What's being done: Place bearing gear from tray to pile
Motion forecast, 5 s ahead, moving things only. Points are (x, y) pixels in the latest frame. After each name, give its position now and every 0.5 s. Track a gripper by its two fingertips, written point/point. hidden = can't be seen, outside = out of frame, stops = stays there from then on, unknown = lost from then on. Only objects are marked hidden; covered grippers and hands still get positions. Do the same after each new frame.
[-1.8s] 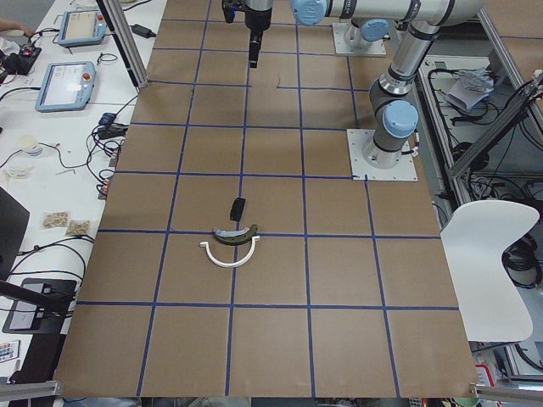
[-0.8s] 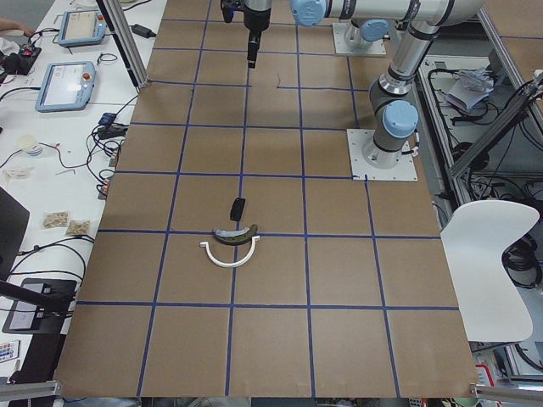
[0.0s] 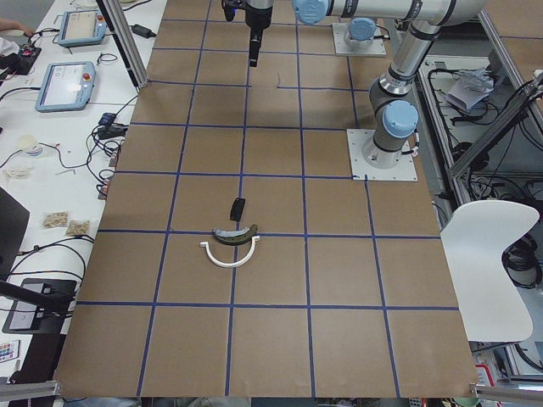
robot's right gripper: outside outside outside outside outside outside outside outside outside (260, 37)/(259, 34) (260, 77)/(260, 74)

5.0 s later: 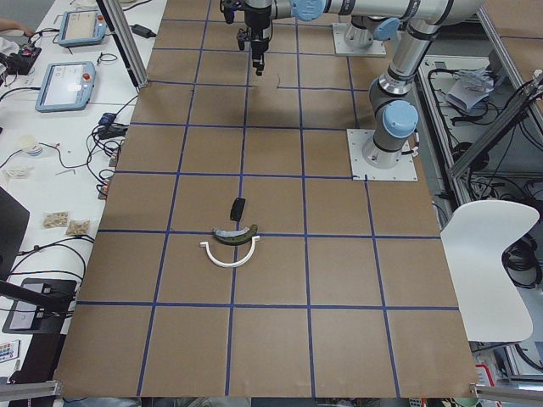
small black bearing gear: (259, 74) (257, 85) (257, 86) (257, 86) (257, 86) (257, 86) (257, 86) (257, 86) (257, 87) (256, 87) (248, 106)
robot's left gripper: (256, 68)/(256, 50) (258, 65)/(257, 47) (260, 68)/(259, 51) (256, 73)/(254, 57) (254, 84)/(252, 70) (256, 93)/(253, 80) (262, 95)/(260, 83) (259, 94)/(257, 85) (258, 93)/(257, 85) (256, 90)/(255, 87) (245, 82)/(245, 78)
robot's right gripper: (260, 76)/(260, 73) (260, 89)/(260, 85) (255, 57)/(253, 46) (255, 7)/outside outside outside outside outside outside outside outside

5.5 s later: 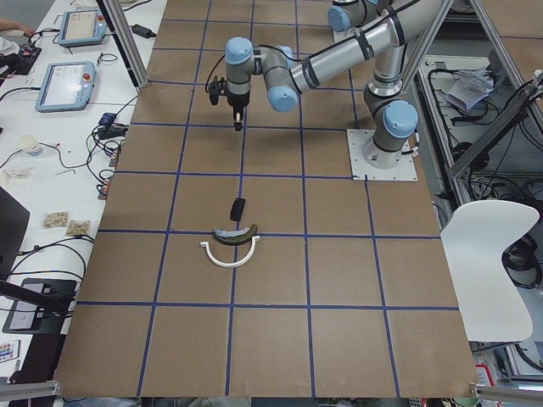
small black bearing gear: (238, 128) (251, 177) (252, 193) stops
small black bearing gear: hidden hidden hidden hidden (261, 45) hidden hidden (263, 88) stops
robot's left gripper: (239, 132)/(239, 127) (253, 181)/(254, 175) (253, 193)/(254, 185) (250, 197)/(253, 176) (241, 164)/(245, 144) (243, 132)/(243, 113) (247, 119)/(247, 101) (254, 104)/(253, 85) (257, 96)/(256, 80) (259, 100)/(259, 86) (262, 97)/(263, 85)
robot's right gripper: outside outside outside (263, 11)/(263, 8) (262, 66)/(262, 62) (264, 83)/(263, 80) (263, 86)/(260, 76) (253, 49)/(250, 36) (254, 12)/outside outside outside

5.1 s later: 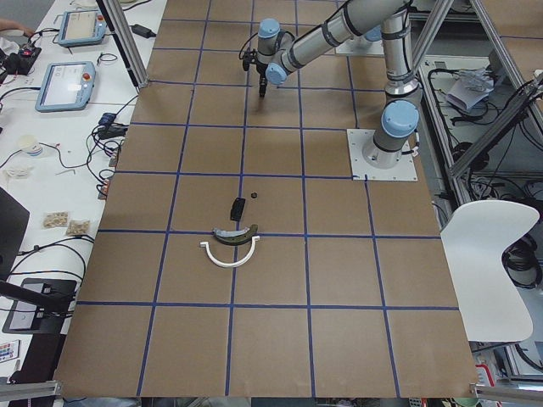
small black bearing gear: (263, 88) (259, 89) (256, 103) (254, 141) (252, 180) (252, 187) stops
robot's left gripper: (262, 97)/(264, 84) (262, 92)/(263, 88) (254, 100)/(255, 96) (251, 151)/(252, 146) (254, 185)/(255, 180) (251, 191)/(252, 186) (244, 192)/(248, 176) (236, 137)/(239, 119) (251, 69)/(252, 53) (259, 69)/(258, 52) (263, 71)/(261, 54)

